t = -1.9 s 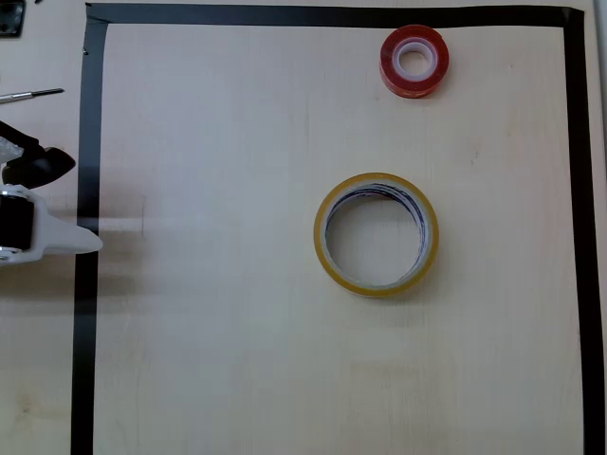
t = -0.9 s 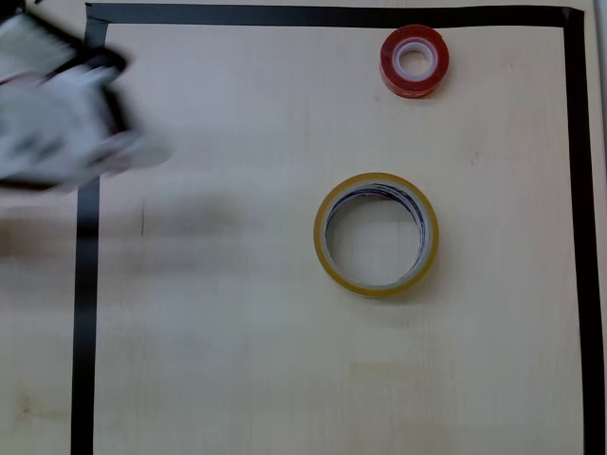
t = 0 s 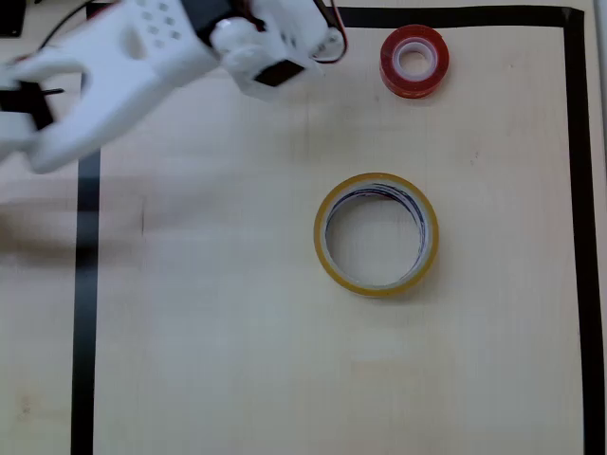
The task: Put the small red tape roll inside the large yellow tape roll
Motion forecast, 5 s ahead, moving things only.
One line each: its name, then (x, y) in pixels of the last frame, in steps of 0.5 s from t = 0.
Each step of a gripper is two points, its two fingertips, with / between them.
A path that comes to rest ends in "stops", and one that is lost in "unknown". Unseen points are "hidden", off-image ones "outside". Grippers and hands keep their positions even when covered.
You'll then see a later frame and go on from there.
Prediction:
small red tape roll: (414, 62) (414, 62) (414, 62) (408, 63) (367, 69) (336, 96) (340, 97) (332, 97) (324, 100) stops
gripper: (325, 70)/(328, 68) (356, 78)/(388, 56) (372, 71)/(410, 47) (357, 86)/(387, 66) (332, 85)/(335, 82) (298, 116)/(301, 115) (295, 120)/(317, 106) (297, 91)/(298, 90) (302, 84)/(324, 66) (302, 107)/(324, 91) (307, 109)/(326, 95)

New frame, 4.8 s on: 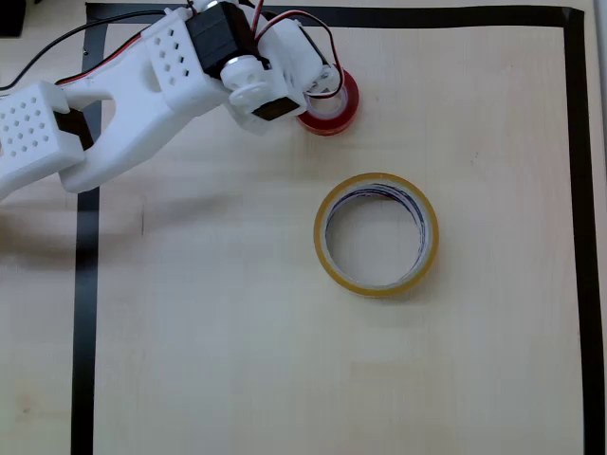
small red tape roll: (324, 100) (323, 101) (314, 108) (310, 111) (310, 111) (310, 111) (329, 127) (361, 155) (387, 186) (390, 232) (386, 251)
gripper: (305, 108)/(326, 94) (303, 109)/(326, 93) (286, 100)/(312, 82) (283, 105)/(311, 86) (277, 132)/(306, 117) (280, 131)/(305, 117) (282, 130)/(292, 124) (288, 112)/(298, 104) (370, 219)/(382, 213) (364, 256)/(376, 252) (339, 259)/(371, 249)

